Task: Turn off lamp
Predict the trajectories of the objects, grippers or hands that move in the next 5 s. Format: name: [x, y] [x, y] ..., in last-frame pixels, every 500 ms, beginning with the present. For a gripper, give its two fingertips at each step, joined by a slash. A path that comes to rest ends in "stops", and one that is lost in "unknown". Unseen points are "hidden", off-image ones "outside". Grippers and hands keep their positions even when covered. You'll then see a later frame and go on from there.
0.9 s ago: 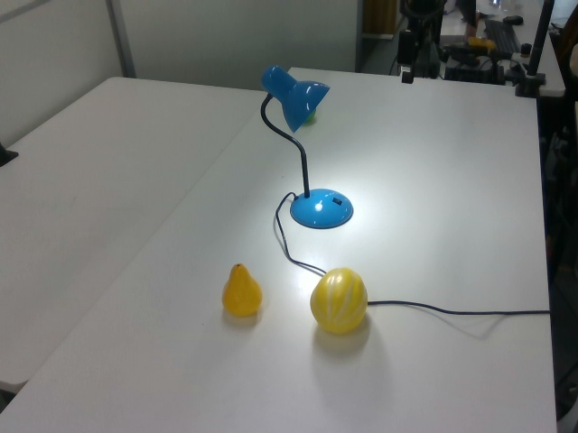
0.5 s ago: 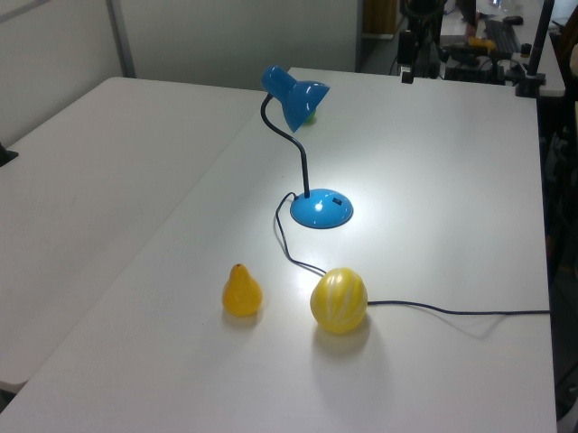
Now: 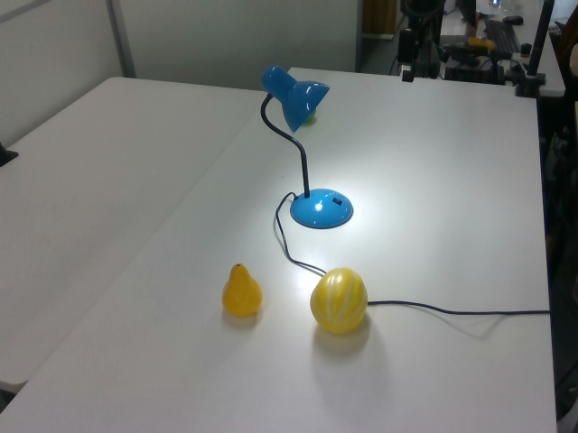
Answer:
gripper: [423, 62]/[408, 81] [424, 59]/[409, 77] [415, 76]/[402, 97] [414, 80]/[403, 100] [412, 87]/[408, 94] [408, 90]/[408, 90] [391, 113]/[391, 113] [377, 148]/[377, 148] [365, 184]/[365, 184] [349, 196]/[349, 196] [340, 199]/[340, 199]

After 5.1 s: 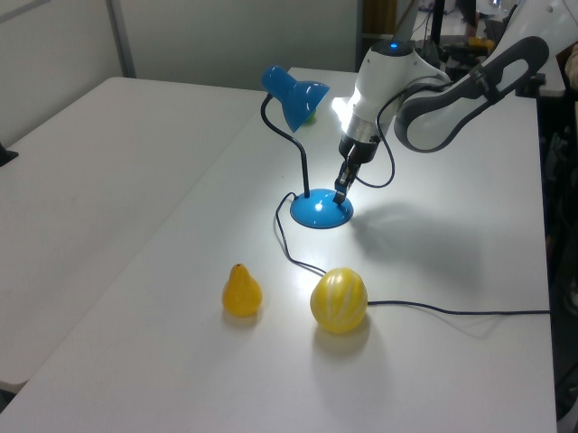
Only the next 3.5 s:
gripper: [339, 200]/[339, 200] [339, 200]/[339, 200] [340, 199]/[340, 200] [341, 201]/[341, 201] [348, 206]/[348, 206] [369, 200]/[369, 200] [386, 142]/[386, 142] [397, 93]/[397, 93]

